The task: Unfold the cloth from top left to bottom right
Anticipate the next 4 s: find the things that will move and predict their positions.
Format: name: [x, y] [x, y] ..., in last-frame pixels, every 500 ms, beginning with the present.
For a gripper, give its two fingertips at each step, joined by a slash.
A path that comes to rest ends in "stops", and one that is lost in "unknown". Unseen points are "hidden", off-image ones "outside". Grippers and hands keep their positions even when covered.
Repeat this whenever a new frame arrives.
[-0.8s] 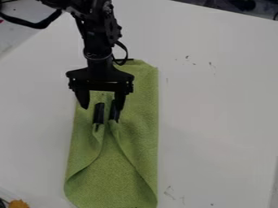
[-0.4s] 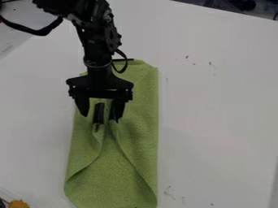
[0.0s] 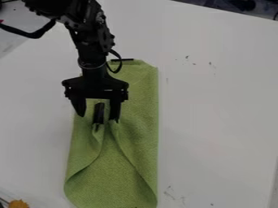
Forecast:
green cloth: [114, 135] [114, 135] [114, 135] [115, 135] [116, 135] [115, 135] [108, 134] [92, 134] [85, 131]
black robot gripper: [82, 116]/[114, 119] [89, 119]/[104, 120] [94, 121]/[100, 121] [84, 121]/[111, 121] [90, 122]/[107, 123] [88, 117]/[98, 117] [50, 114]/[58, 114] [24, 121]/[33, 119] [22, 116]/[32, 115]

